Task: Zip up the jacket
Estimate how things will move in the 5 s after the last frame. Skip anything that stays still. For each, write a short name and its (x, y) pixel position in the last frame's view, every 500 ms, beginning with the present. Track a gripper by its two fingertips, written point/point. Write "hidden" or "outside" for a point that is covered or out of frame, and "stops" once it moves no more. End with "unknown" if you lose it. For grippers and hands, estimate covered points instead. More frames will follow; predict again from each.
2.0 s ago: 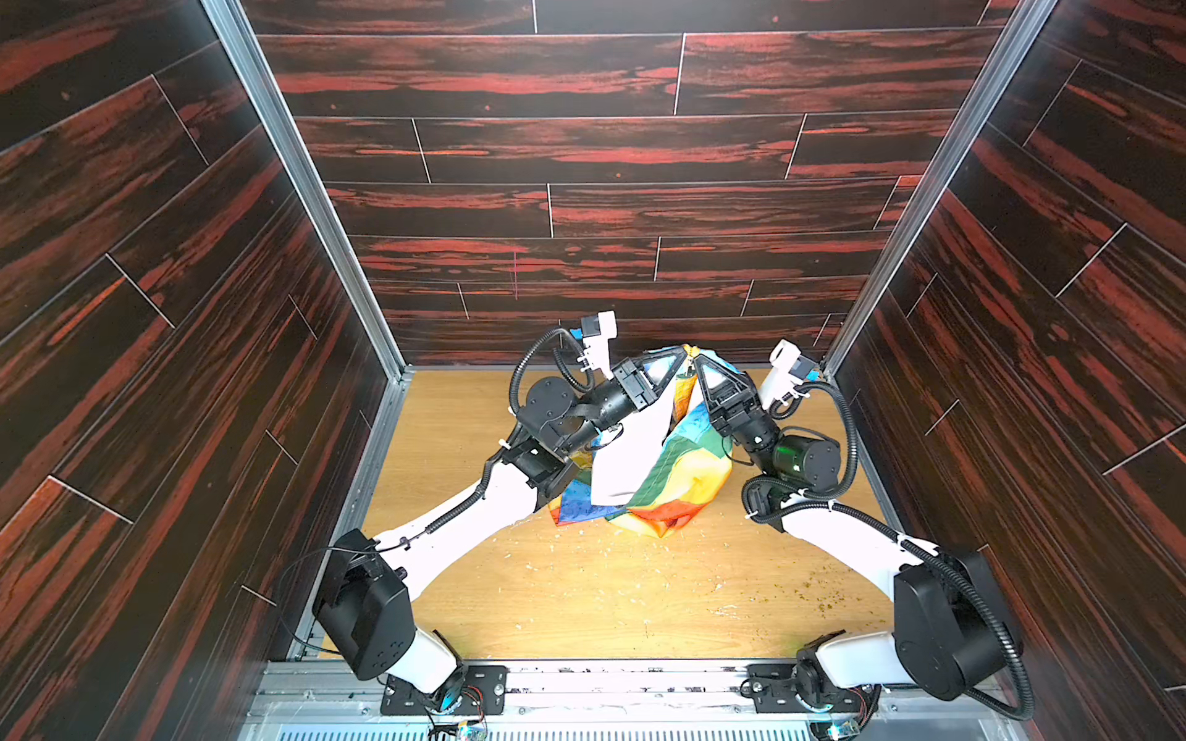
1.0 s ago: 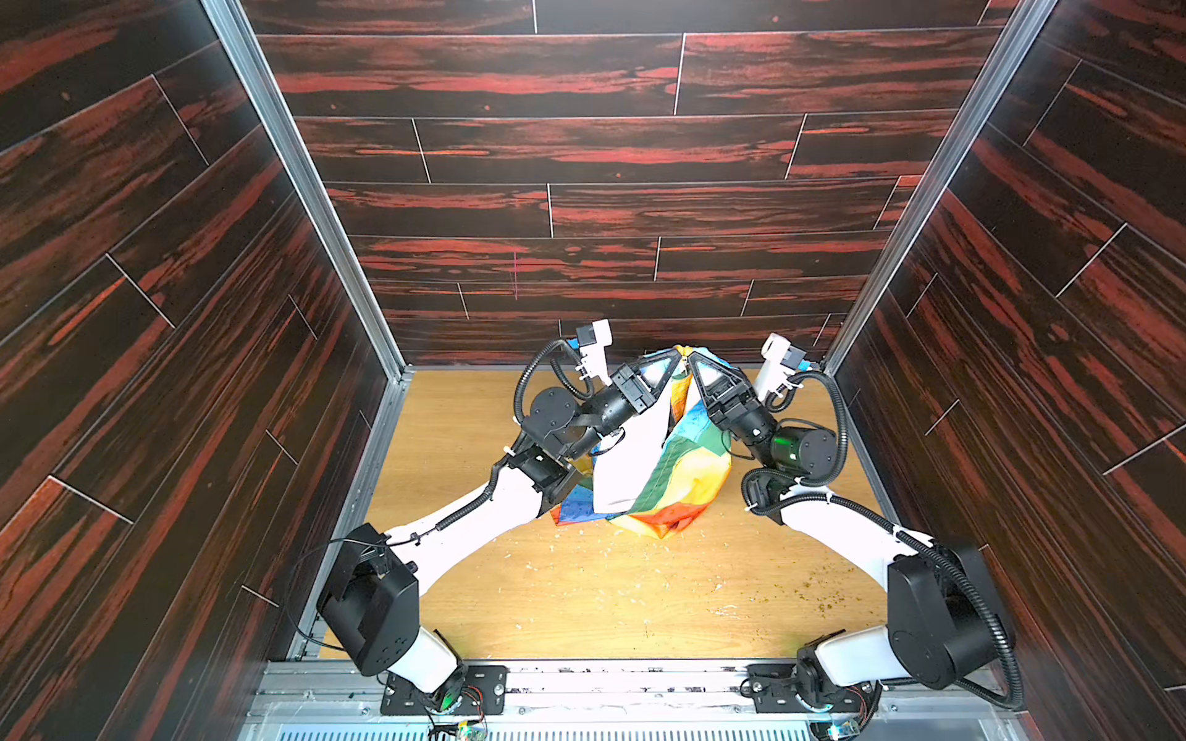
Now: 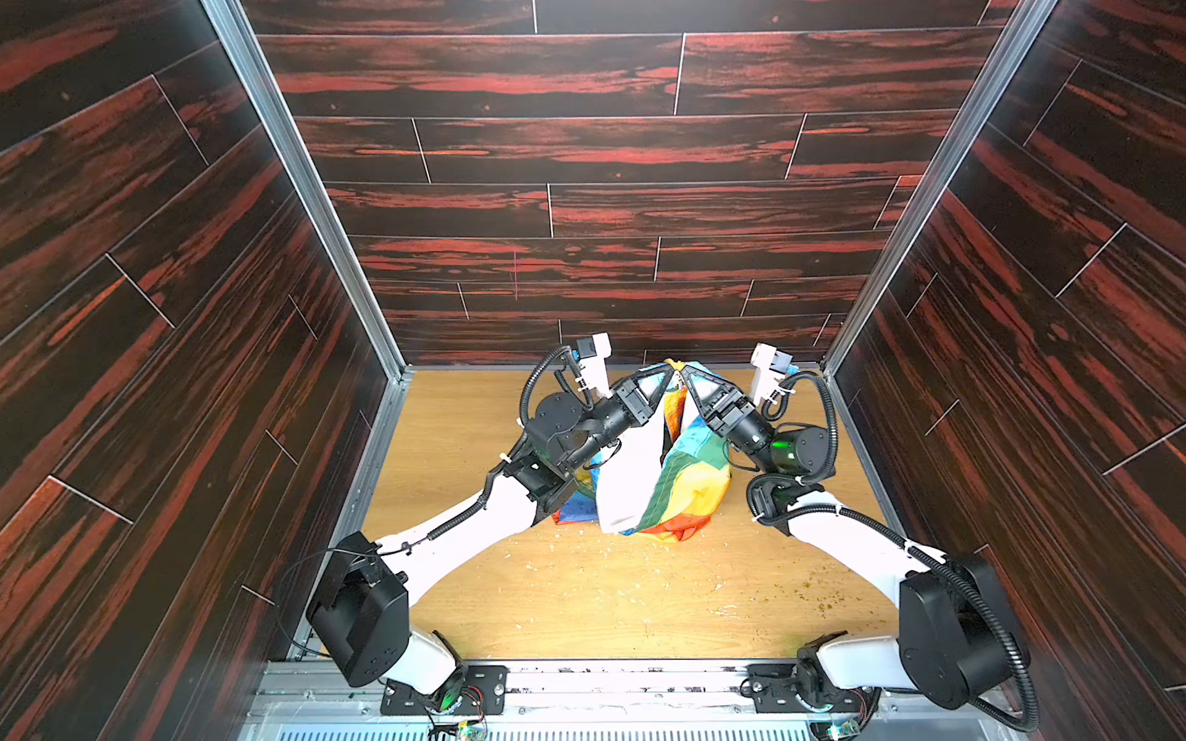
rainbow striped jacket: (654, 461) (657, 471) (661, 481) stops
robot's left gripper: (673, 373)/(674, 372) (680, 389)/(681, 388) (674, 464)/(674, 463) (666, 499)/(667, 498) (656, 501)/(657, 500) (642, 493)/(642, 492) stops
robot's right gripper: (686, 367)/(686, 366) (692, 387)/(691, 387) (684, 461)/(684, 461) (683, 478)/(691, 490) (693, 486)/(712, 493) (689, 541)/(710, 547) (678, 575)/(693, 574) (644, 522)/(659, 514) (637, 512)/(650, 503) (635, 518)/(646, 510) (635, 520)/(643, 514)

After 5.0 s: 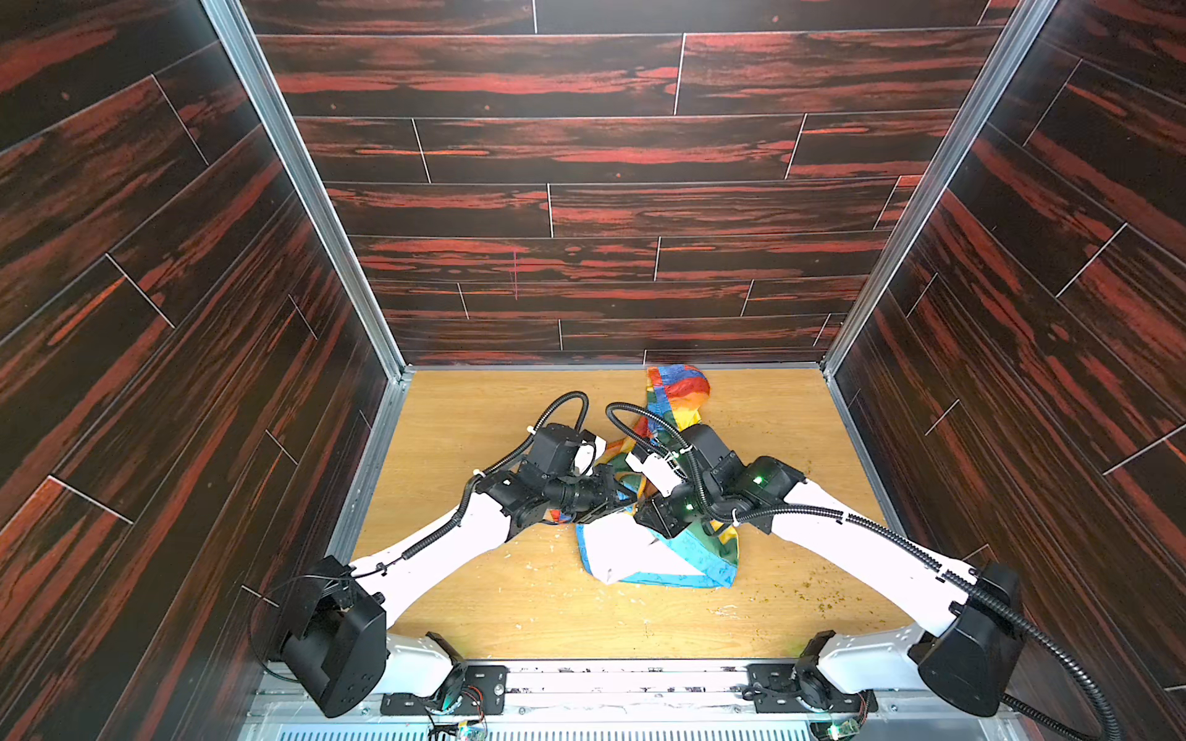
robot's left gripper: (635, 500)/(636, 499) (634, 499)/(635, 498) (634, 499)/(635, 498) (633, 498)/(635, 497) (613, 501)/(633, 488) (601, 532)/(621, 511) (623, 521)/(637, 498) stops

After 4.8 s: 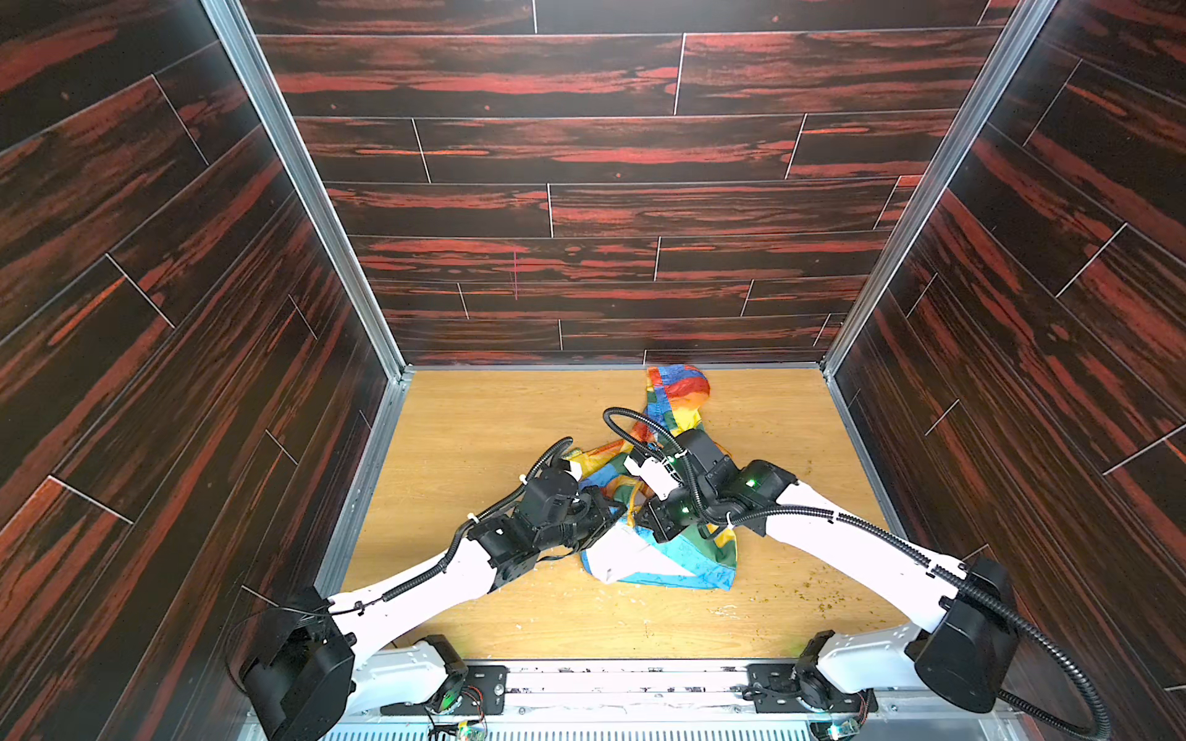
rainbow striped jacket: (660, 489) (658, 489) (657, 489) (656, 489) (654, 489) (654, 489) (653, 489) (643, 472) (671, 406) (678, 404) (662, 450)
robot's left gripper: (624, 511)/(625, 510) (619, 515)/(623, 512) (614, 526)/(625, 513) (621, 513)/(621, 513) (609, 524)/(611, 523) (611, 524)/(626, 509) (618, 516)/(619, 514) (583, 420)/(585, 419) (623, 289)/(626, 289) (592, 361)/(595, 361) (538, 452)/(541, 451)
robot's right gripper: (639, 519)/(639, 519) (634, 522)/(635, 522) (631, 521)/(631, 521) (629, 520)/(629, 520) (637, 511)/(637, 511) (636, 505)/(637, 504) (636, 503)/(637, 503) (662, 421)/(663, 421) (730, 337)/(730, 337) (721, 375)/(722, 375) (696, 469)/(697, 469)

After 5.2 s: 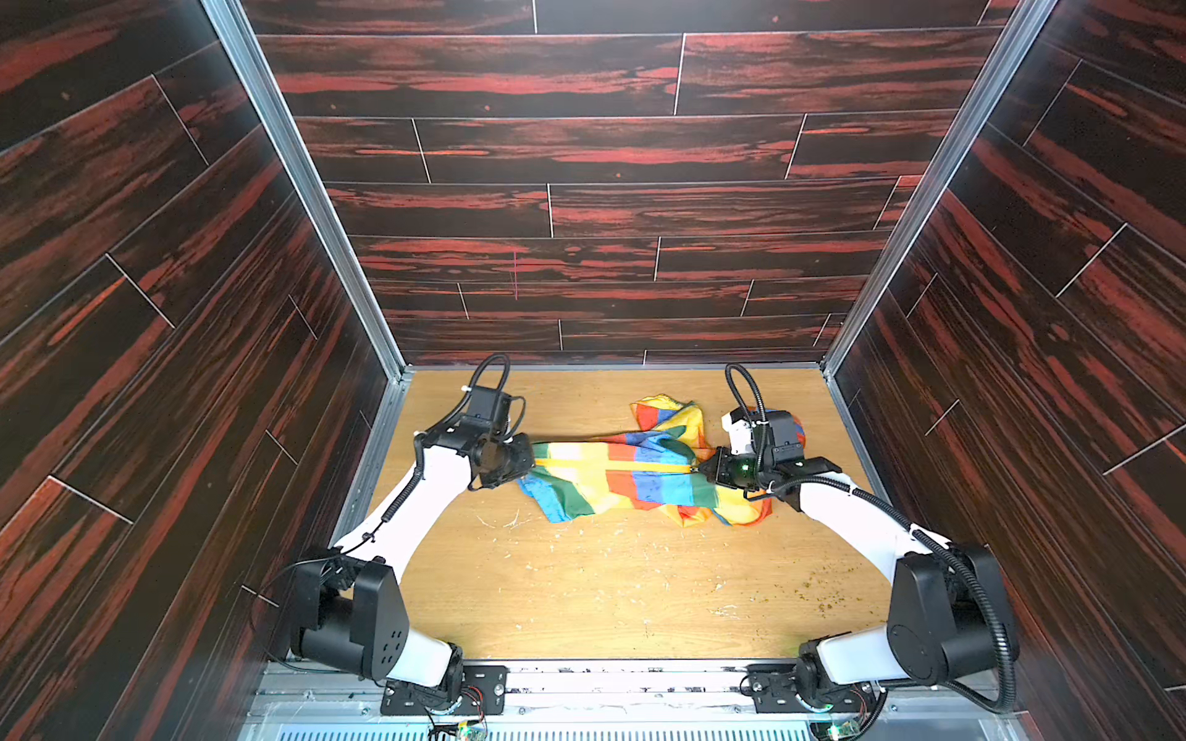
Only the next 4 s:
robot's left gripper: (524, 466)/(527, 465) (499, 471)/(502, 470) (479, 443)/(500, 433) (417, 445)/(461, 419) (386, 465)/(432, 438) (411, 492)/(452, 473) (417, 476)/(460, 460) stops
robot's right gripper: (701, 467)/(702, 467) (730, 430)/(730, 430) (734, 417)/(748, 422) (784, 412)/(815, 424) (811, 405)/(851, 424) (781, 466)/(822, 476) (774, 455)/(820, 463) stops

